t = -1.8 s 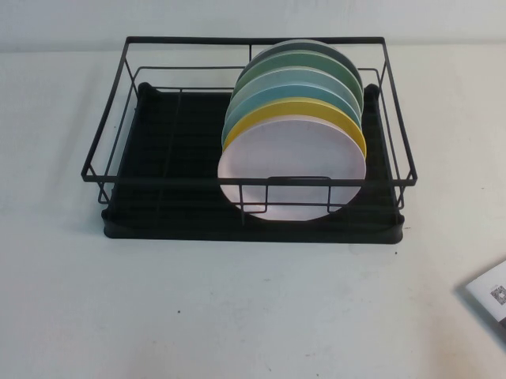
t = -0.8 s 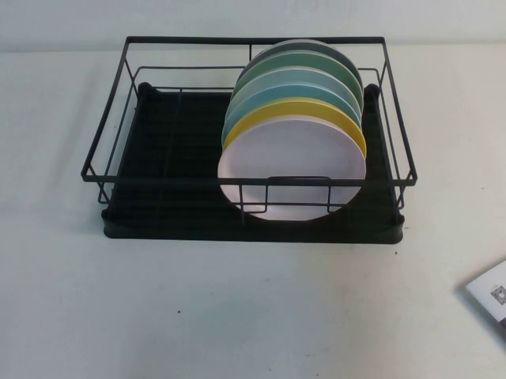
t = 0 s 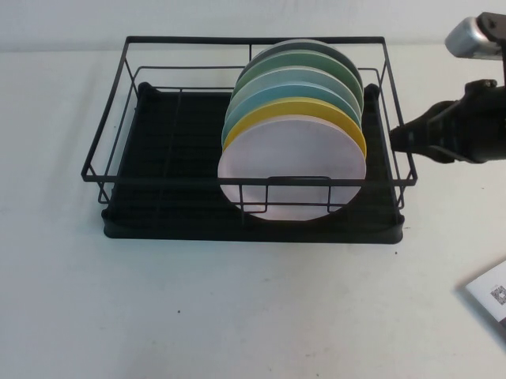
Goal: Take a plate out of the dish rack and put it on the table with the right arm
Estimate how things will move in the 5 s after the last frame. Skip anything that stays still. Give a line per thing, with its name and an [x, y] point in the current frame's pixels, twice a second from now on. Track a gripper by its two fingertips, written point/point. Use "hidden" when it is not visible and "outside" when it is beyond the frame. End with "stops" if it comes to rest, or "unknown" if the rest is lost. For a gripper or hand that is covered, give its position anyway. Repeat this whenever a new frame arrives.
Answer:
pink plate: [292, 168] [292, 168] [292, 168] [291, 169] [291, 170] [292, 169] [293, 167] [299, 200] [304, 232] [310, 264] [280, 302]
robot's right gripper: [395, 140]/[395, 140] [356, 143]/[356, 143] [329, 117]/[334, 112] [306, 144]/[315, 126] [300, 118]/[310, 95] [305, 139]/[313, 117] [307, 134]/[313, 118] [316, 99]/[319, 92] [346, 18]/[350, 10] [366, 224]/[372, 222] [327, 287]/[333, 288]

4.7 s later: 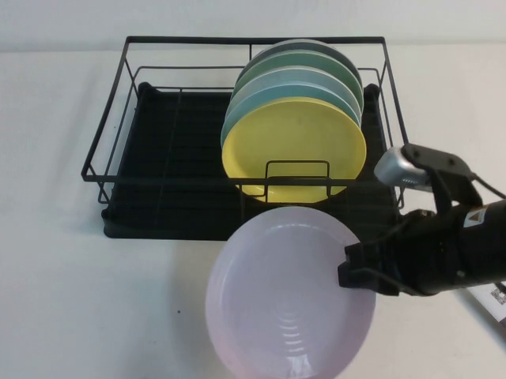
pink plate: [291, 297] [273, 306] [284, 303] stops
robot's right gripper: [345, 274]/[352, 274] [325, 290]/[331, 291] [333, 281]/[358, 286] [351, 261]/[372, 262] [462, 215]/[462, 215] outside outside outside outside stops

